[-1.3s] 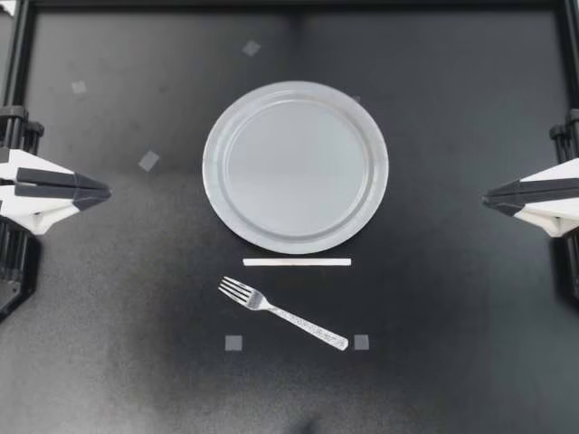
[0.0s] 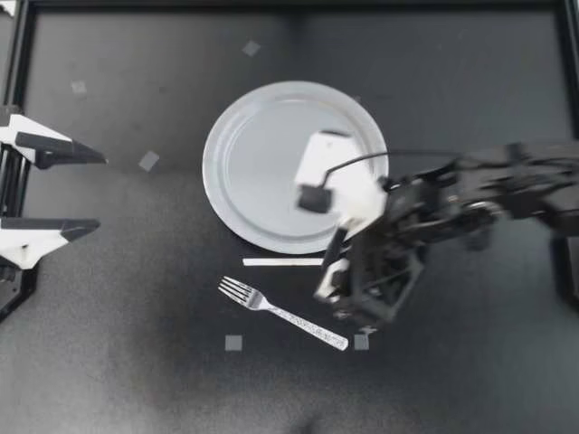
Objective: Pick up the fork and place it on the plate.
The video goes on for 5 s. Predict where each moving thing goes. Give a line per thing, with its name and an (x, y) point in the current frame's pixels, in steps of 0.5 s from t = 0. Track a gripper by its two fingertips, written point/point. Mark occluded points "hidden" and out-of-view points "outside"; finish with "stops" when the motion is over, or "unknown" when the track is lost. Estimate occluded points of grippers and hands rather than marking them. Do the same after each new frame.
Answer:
silver fork: (281, 313) (281, 313) (281, 313) (281, 313) (281, 313) (243, 285) (137, 229) (70, 200) (83, 188) (90, 186) (96, 187)
robot's left gripper: (102, 148)/(90, 234) (105, 156)/(95, 239) (101, 161)/(91, 243) (97, 161)/(86, 243) (97, 161)/(86, 243) (99, 166)/(89, 246) (97, 160)/(88, 242) (135, 143)/(131, 233) (135, 160)/(124, 250) (142, 172)/(134, 237) (127, 198)/(125, 210)
robot's right gripper: (316, 304)/(330, 258) (272, 335)/(290, 293) (265, 334)/(285, 294) (266, 337)/(284, 297) (269, 324)/(282, 294) (269, 303)/(270, 300) (135, 193)/(135, 189) (100, 198)/(100, 193) (108, 172)/(107, 167) (104, 177)/(104, 172) (113, 182)/(112, 176)

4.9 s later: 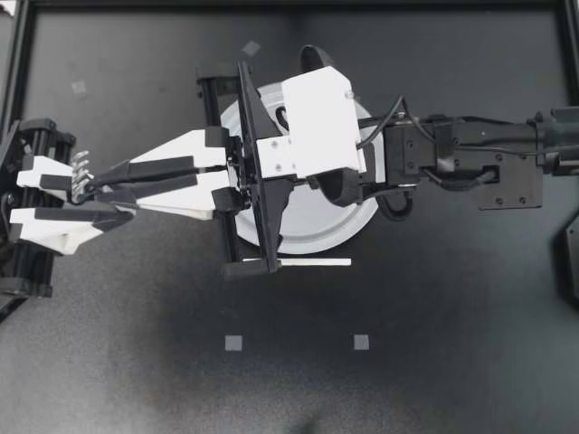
silver fork: (94, 186) (102, 168) (143, 152) (182, 174) (193, 201) (198, 213) (196, 218) (189, 222) stops
robot's left gripper: (123, 196)/(121, 208) (111, 192)/(109, 204) (116, 194)/(116, 202) (133, 217)/(135, 223) (139, 234)/(141, 240) (157, 239)/(160, 245) (158, 242)/(161, 248) (155, 225)/(175, 264) (201, 166)/(212, 218) (184, 114)/(187, 184) (137, 151)/(140, 214)
robot's right gripper: (111, 180)/(111, 175) (163, 231)/(156, 135) (313, 237)/(320, 176) (327, 260)/(334, 204) (329, 262)/(336, 208) (329, 266)/(336, 212) (328, 268)/(334, 214) (327, 268)/(334, 214) (327, 268)/(325, 204) (351, 219)/(350, 141) (435, 251)/(438, 189)

